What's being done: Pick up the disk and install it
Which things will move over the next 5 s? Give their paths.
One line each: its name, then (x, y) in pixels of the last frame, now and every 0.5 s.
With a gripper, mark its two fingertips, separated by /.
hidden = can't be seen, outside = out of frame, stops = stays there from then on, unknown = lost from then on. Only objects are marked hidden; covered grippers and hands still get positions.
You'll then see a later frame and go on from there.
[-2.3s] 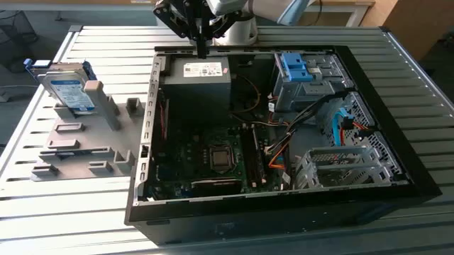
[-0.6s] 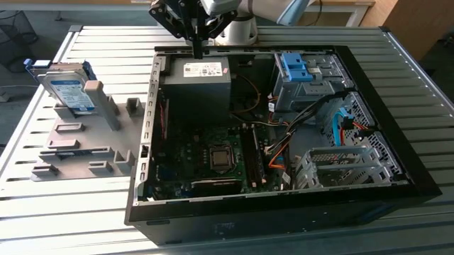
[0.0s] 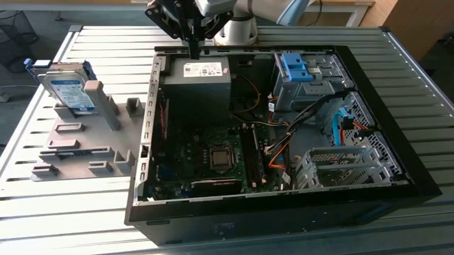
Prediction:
gripper: (197, 56)/(197, 56) (195, 57)/(195, 57) (191, 59)/(191, 59) (191, 60)/(190, 60) (189, 60)/(189, 60) (189, 60)/(188, 60) (187, 60)/(187, 60) (186, 60)/(186, 60) (184, 61)/(184, 61) (181, 61)/(181, 61) (178, 61)/(177, 60)

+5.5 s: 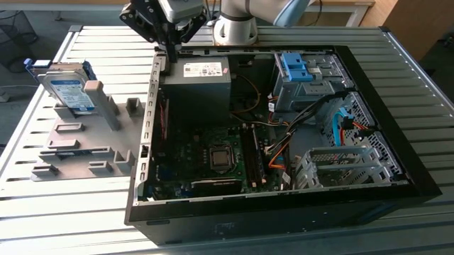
gripper: (176, 59)/(175, 59) (171, 59)/(171, 59) (167, 60)/(167, 60) (164, 60)/(164, 60) (161, 60)/(161, 60) (159, 60)/(159, 60) stops

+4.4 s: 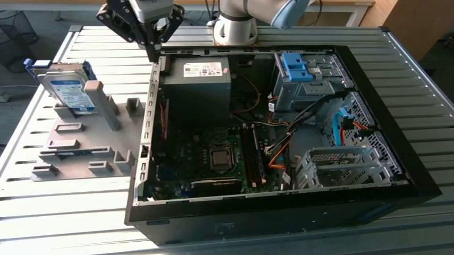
gripper: (157, 59)/(157, 59) (157, 59)/(157, 59) (157, 59)/(156, 59) (154, 56)/(154, 56) (148, 56)/(148, 56) (142, 56)/(142, 56) (131, 56)/(131, 56) (122, 56)/(121, 56) (110, 55)/(110, 55) (99, 54)/(99, 54) (89, 54)/(89, 54)

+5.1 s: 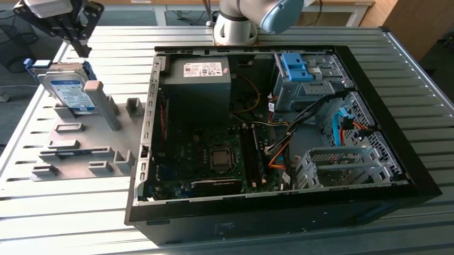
gripper: (87, 54)/(87, 54) (78, 54)/(77, 54) (69, 54)/(69, 54) (60, 54)/(59, 53) (51, 54)/(51, 54) (45, 54)/(44, 54) (40, 54)/(40, 54) stops

